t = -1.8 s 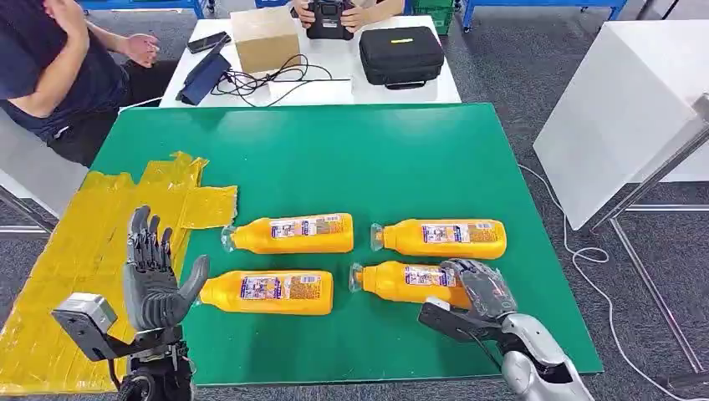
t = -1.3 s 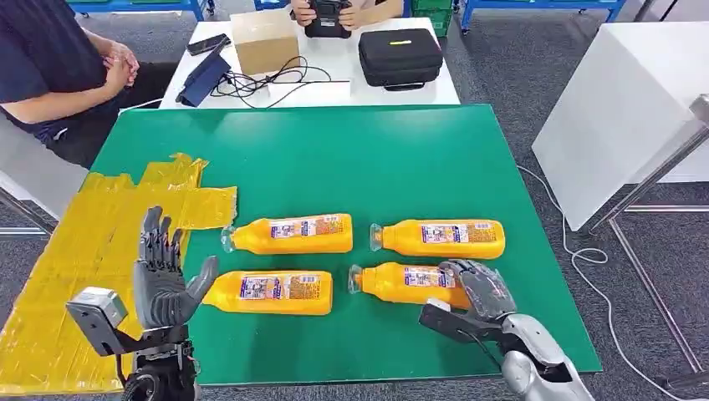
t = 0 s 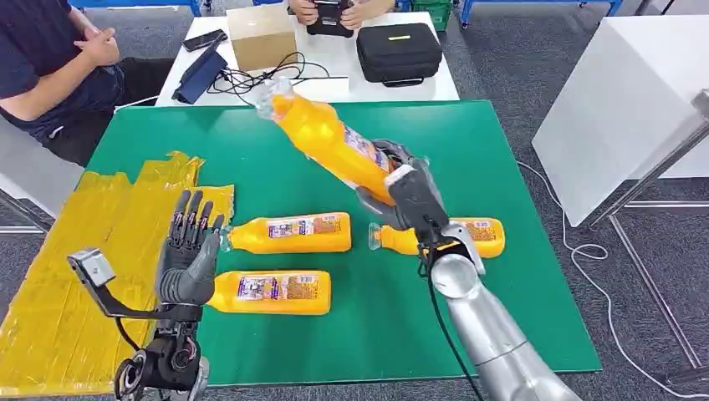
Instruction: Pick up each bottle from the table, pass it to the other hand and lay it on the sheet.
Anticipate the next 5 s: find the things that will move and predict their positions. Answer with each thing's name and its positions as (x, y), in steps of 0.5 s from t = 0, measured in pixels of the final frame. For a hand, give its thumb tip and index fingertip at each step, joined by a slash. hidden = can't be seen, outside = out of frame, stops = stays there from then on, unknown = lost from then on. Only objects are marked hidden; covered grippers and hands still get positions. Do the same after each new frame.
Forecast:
orange detergent bottle: (335, 144) (269, 170) (203, 196) (191, 214) (192, 230) (194, 246) (176, 234) (159, 223) (147, 218) (155, 236) (156, 239)
left robot hand: (215, 236)/(220, 216) (209, 229)/(206, 211) (203, 222)/(191, 207) (205, 226)/(195, 209) (210, 234)/(203, 213) (215, 241)/(211, 217) (201, 234)/(191, 204) (188, 227)/(172, 192) (178, 226)/(158, 187) (182, 244)/(165, 206) (175, 248)/(152, 207)
right robot hand: (359, 191)/(371, 143) (300, 211)/(313, 167) (240, 232)/(254, 190) (230, 247)/(243, 204) (233, 262)/(243, 215) (236, 276)/(243, 226) (273, 251)/(274, 197) (310, 227)/(306, 169) (341, 208)/(332, 147) (346, 219)/(337, 156) (340, 245)/(334, 182)
person's left hand: (97, 33)/(114, 31) (96, 28)/(114, 25) (94, 22)/(114, 20) (89, 19)/(109, 19) (82, 17)/(102, 18) (75, 16)/(95, 18) (66, 11)/(87, 12) (57, 7)/(79, 7) (48, 4)/(71, 2) (51, 12)/(72, 11) (96, 40)/(112, 51)
person's right hand: (106, 31)/(115, 48) (101, 23)/(94, 41) (95, 16)/(73, 34) (84, 14)/(58, 27) (72, 14)/(44, 21) (60, 13)/(31, 14) (72, 11)/(58, 17) (84, 9)/(86, 20) (92, 8)/(105, 22) (88, 10)/(101, 25) (104, 18)/(115, 34)
operator's left hand: (307, 2)/(317, 11) (306, 3)/(315, 11) (305, 3)/(314, 10) (304, 3)/(313, 9) (304, 2)/(312, 7) (304, 1)/(311, 6) (304, 2)/(312, 8) (304, 3)/(314, 11) (304, 5)/(314, 16) (304, 12)/(311, 26) (305, 10)/(312, 23)

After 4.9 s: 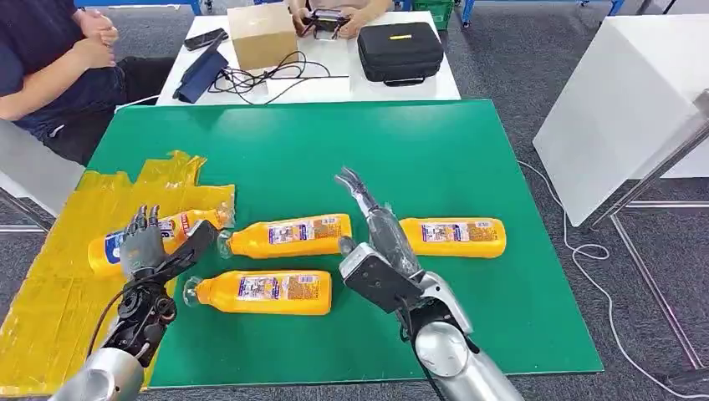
orange detergent bottle: (157, 238) (152, 242) (148, 245) (148, 245) (148, 245) (148, 245) (148, 245) (148, 245) (148, 245) (148, 244) (143, 216)
orange detergent bottle: (264, 292) (264, 292) (264, 292) (264, 292) (264, 292) (266, 288) (268, 286) (268, 286) (274, 285) (305, 280) (343, 253)
left robot hand: (181, 248)/(155, 207) (154, 250)/(137, 207) (119, 240)/(117, 206) (102, 218)/(117, 197) (124, 207)/(142, 180) (126, 205)/(152, 166) (124, 206)/(156, 158) (123, 206)/(160, 153) (121, 215)/(162, 158) (112, 255)/(153, 200) (100, 269)/(136, 213)
right robot hand: (343, 241)/(336, 177) (324, 259)/(327, 199) (308, 273)/(316, 216) (289, 282)/(297, 228) (270, 300)/(280, 244) (282, 312)/(291, 259) (292, 313)/(298, 263) (295, 313)/(299, 264) (304, 315)/(307, 266) (341, 324)/(344, 270) (376, 309)/(383, 248)
person's left hand: (97, 40)/(113, 51) (88, 43)/(107, 52) (82, 34)/(103, 39) (78, 16)/(98, 15) (63, 7)/(83, 4) (61, 10)/(86, 6) (75, 21)/(98, 16) (89, 28)/(109, 27) (103, 37)/(121, 39) (116, 84)/(129, 94) (114, 201)/(119, 229)
person's right hand: (105, 18)/(116, 34) (98, 19)/(111, 35) (100, 21)/(113, 40) (107, 21)/(119, 44) (100, 13)/(110, 36) (109, 23)/(120, 40) (108, 32)/(112, 42) (93, 28)/(80, 35) (78, 29)/(59, 36) (70, 50)/(78, 65) (87, 68)/(97, 82)
operator's left hand: (305, 11)/(311, 25) (306, 4)/(315, 12) (307, 0)/(317, 3) outside outside outside outside outside (304, 2)/(314, 10) stops
operator's right hand: (342, 12)/(337, 29) (349, 5)/(342, 14) (352, 0)/(346, 4) outside outside outside outside outside (343, 3)/(337, 12) stops

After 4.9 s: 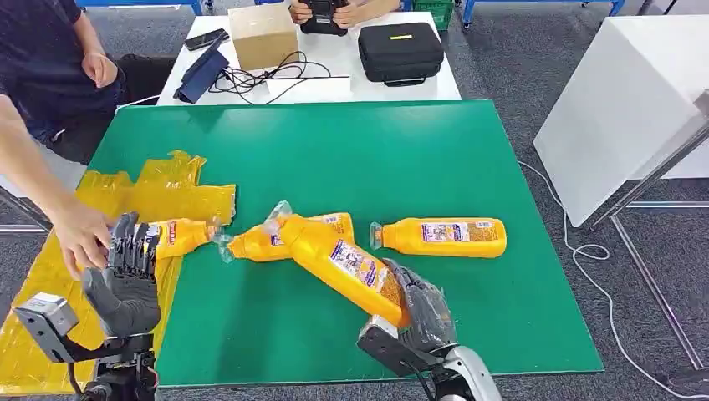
orange detergent bottle: (145, 243) (133, 109) (140, 95) (148, 81) (153, 78) (157, 78) (161, 78) stops
orange detergent bottle: (345, 266) (336, 199) (287, 196) (239, 193) (209, 208) (184, 228) (159, 248) (127, 246) (94, 240) (89, 233) (135, 258)
left robot hand: (90, 271)/(130, 214) (138, 259)/(160, 209) (185, 246)/(190, 206) (232, 233)/(220, 203) (231, 234)/(220, 207) (218, 239)/(212, 212) (204, 244)/(204, 217) (178, 240)/(165, 219) (149, 235)/(118, 219) (120, 257)/(63, 215) (152, 281)/(136, 230)
right robot hand: (380, 321)/(383, 260) (361, 260)/(382, 199) (319, 257)/(336, 196) (278, 253)/(291, 192) (259, 264)/(264, 201) (246, 278)/(241, 214) (233, 293)/(219, 226) (251, 297)/(246, 225) (277, 300)/(285, 222) (319, 297)/(332, 215) (377, 288)/(376, 209)
person's left hand: (112, 222)/(113, 249) (122, 121)/(145, 147) (132, 112)/(152, 133) (142, 104)/(158, 118) (146, 101)/(163, 115) (148, 100)/(167, 115) (150, 99)/(172, 115) (147, 95)/(168, 110) (143, 89)/(162, 103) (133, 76)/(150, 89) (127, 65)/(141, 72)
person's right hand: (90, 70)/(100, 84) (76, 60)/(85, 73) (93, 63)/(101, 77) (110, 66)/(117, 80) (113, 66)/(121, 80) (114, 66)/(122, 80) (114, 65)/(123, 79) (116, 65)/(125, 78) stops

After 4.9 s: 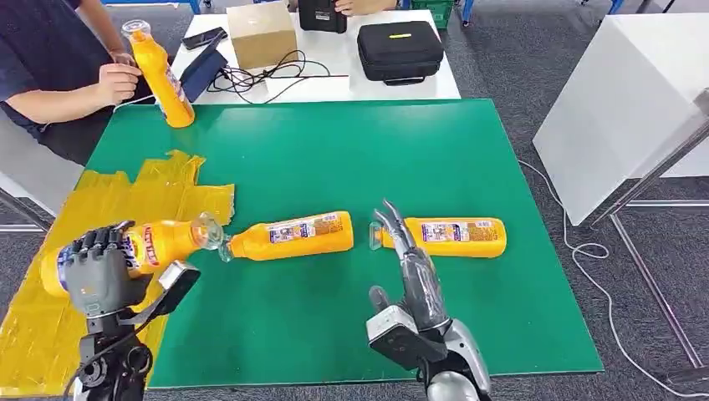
orange detergent bottle: (128, 253) (161, 281) (161, 282) (161, 282) (161, 282) (161, 282) (153, 269) (147, 203) (142, 125) (156, 111) (155, 106)
orange detergent bottle: (442, 237) (442, 237) (442, 237) (442, 237) (442, 237) (442, 237) (438, 230) (438, 229) (441, 229) (441, 230) (430, 178)
left robot hand: (147, 276)/(128, 224) (173, 301)/(165, 257) (161, 298)/(140, 254) (149, 294)/(116, 252) (137, 290)/(91, 249) (68, 282)/(22, 244) (65, 274)/(23, 233) (65, 269)/(27, 227) (63, 264)/(29, 220) (60, 270)/(30, 229) (91, 274)/(117, 239)
right robot hand: (376, 290)/(376, 212) (382, 278)/(379, 198) (412, 273)/(415, 197) (442, 267)/(451, 195) (472, 261)/(487, 194) (489, 263)/(507, 209) (466, 242)/(476, 187) (459, 241)/(465, 195) (460, 246)/(463, 214) (462, 249)/(461, 217) (446, 205)/(460, 170)
person's left hand: (126, 65)/(141, 72) (128, 64)/(143, 72) (136, 83)/(151, 93) (143, 103)/(159, 113) (151, 122)/(167, 134) (144, 193)/(135, 217) (133, 235)/(117, 267) (138, 200)/(135, 227) (147, 147)/(162, 170) (157, 137)/(175, 157) (132, 109)/(134, 130)

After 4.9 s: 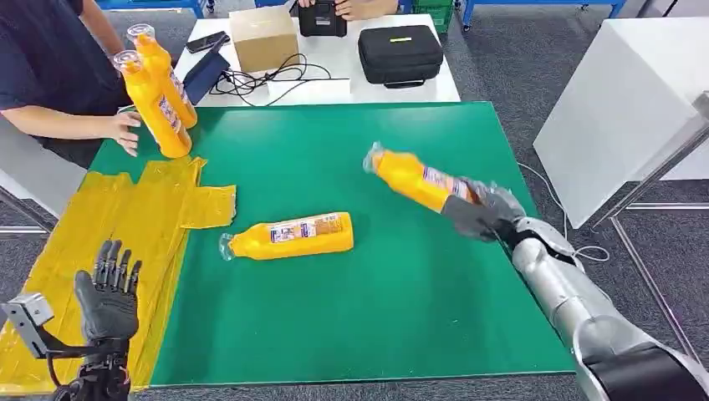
orange detergent bottle: (433, 187) (415, 141) (338, 160) (260, 180) (183, 199) (175, 208) (167, 216) (160, 225) (131, 206) (109, 206) (112, 265)
left robot hand: (82, 274)/(109, 243) (128, 274)/(150, 223) (154, 251)/(161, 210) (179, 229)/(172, 197) (205, 207)/(184, 184) (201, 211)/(180, 184) (197, 215)/(176, 185) (193, 219)/(172, 185) (164, 214)/(126, 178) (142, 224)/(98, 185) (141, 283)/(131, 234)
right robot hand: (446, 208)/(462, 179) (442, 194)/(454, 133) (371, 209)/(383, 151) (301, 225)/(312, 168) (230, 240)/(240, 186) (232, 253)/(238, 193) (234, 266)/(236, 199) (236, 279)/(234, 206) (267, 256)/(269, 190) (297, 234)/(303, 176) (320, 224)/(329, 170)
person's left hand: (138, 115)/(138, 137) (104, 82)/(117, 102) (113, 89)/(126, 106) (121, 96)/(135, 111) (130, 103)/(144, 115) stops

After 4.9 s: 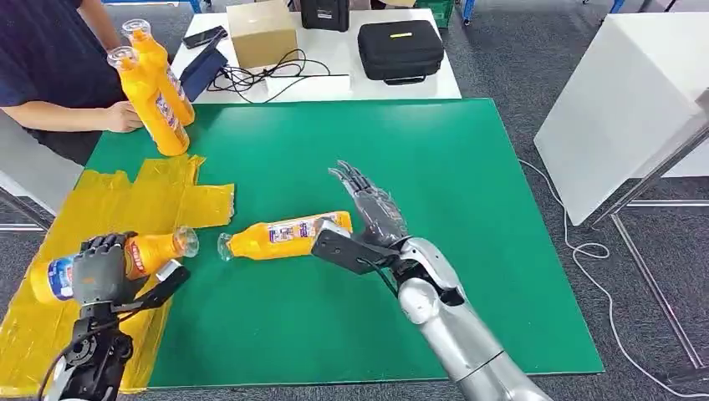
orange detergent bottle: (112, 265) (114, 264) (116, 263) (119, 262) (121, 240) (124, 204) (126, 168) (74, 105) (120, 81) stops
left robot hand: (141, 282)/(132, 234) (142, 287)/(127, 237) (143, 291)/(123, 241) (99, 264)/(61, 224) (75, 240)/(27, 201) (85, 231)/(38, 182) (94, 223)/(49, 164) (63, 250)/(12, 167) (60, 251)/(6, 166) (62, 254)/(12, 171) (71, 252)/(26, 167)
right robot hand: (320, 224)/(329, 170) (321, 226)/(329, 171) (321, 227)/(330, 173) (330, 233)/(339, 181) (328, 240)/(337, 192) (315, 248)/(322, 203) (301, 255)/(308, 214) (314, 255)/(318, 220) (318, 253)/(321, 219) (288, 258)/(297, 203) (353, 205)/(370, 111)
person's left hand: (130, 103)/(144, 115) (131, 103)/(145, 116) (132, 104)/(147, 116) (123, 127)/(133, 144) (116, 145)/(121, 165) (115, 149)/(117, 169) (114, 153)/(112, 174) (92, 125)/(112, 138) (128, 104)/(148, 121) (127, 103)/(148, 120) (115, 93)/(140, 115)

